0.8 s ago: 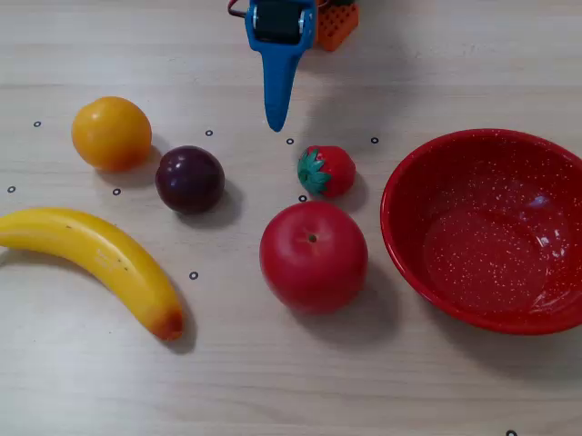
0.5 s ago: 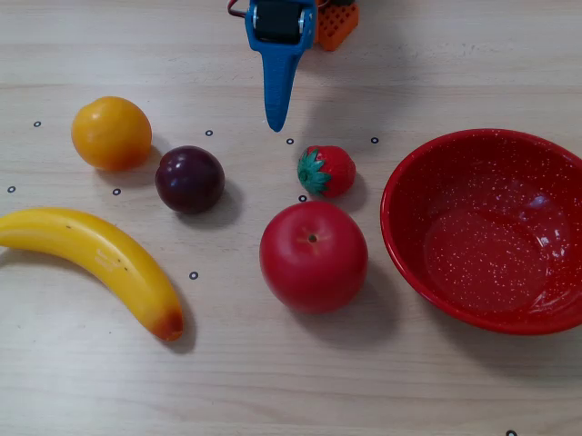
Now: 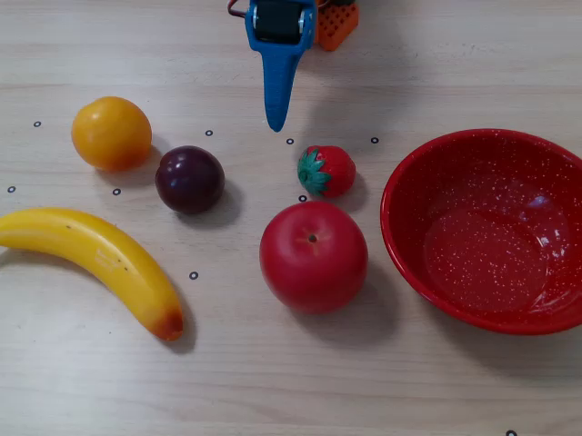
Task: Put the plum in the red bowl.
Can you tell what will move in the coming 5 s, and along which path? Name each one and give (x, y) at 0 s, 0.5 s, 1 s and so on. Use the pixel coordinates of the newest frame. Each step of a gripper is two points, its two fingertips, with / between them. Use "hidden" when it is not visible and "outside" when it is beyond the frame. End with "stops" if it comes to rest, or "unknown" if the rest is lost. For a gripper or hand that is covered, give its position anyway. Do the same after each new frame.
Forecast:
dark purple plum: (190, 180) (190, 180) (190, 180) (190, 180) (190, 180) (190, 180) (190, 180) (190, 179) (189, 179) (155, 140) (279, 97)
blue gripper: (276, 130)/(278, 124) (275, 137)/(276, 131) (214, 90)/(219, 84) (185, 145)/(198, 124) (170, 193)/(186, 149) (175, 221)/(190, 154) (177, 231)/(191, 159) (181, 229)/(192, 162) (185, 228)/(193, 164) (144, 193)/(161, 131) (283, 152)/(277, 94)

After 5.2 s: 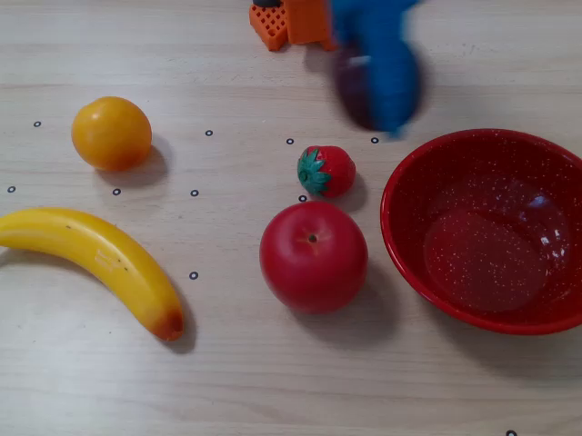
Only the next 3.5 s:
dark purple plum: (377, 83) (484, 147) (496, 225) (488, 219) (493, 202) (541, 227) (506, 204) (466, 206)
blue gripper: (395, 136)/(368, 82) (519, 203)/(456, 148) (557, 261)/(468, 195) (502, 199)/(444, 154) (419, 107)/(401, 88) (300, 12)/(300, 7) (274, 42)/(277, 38) (268, 109)/(271, 104)

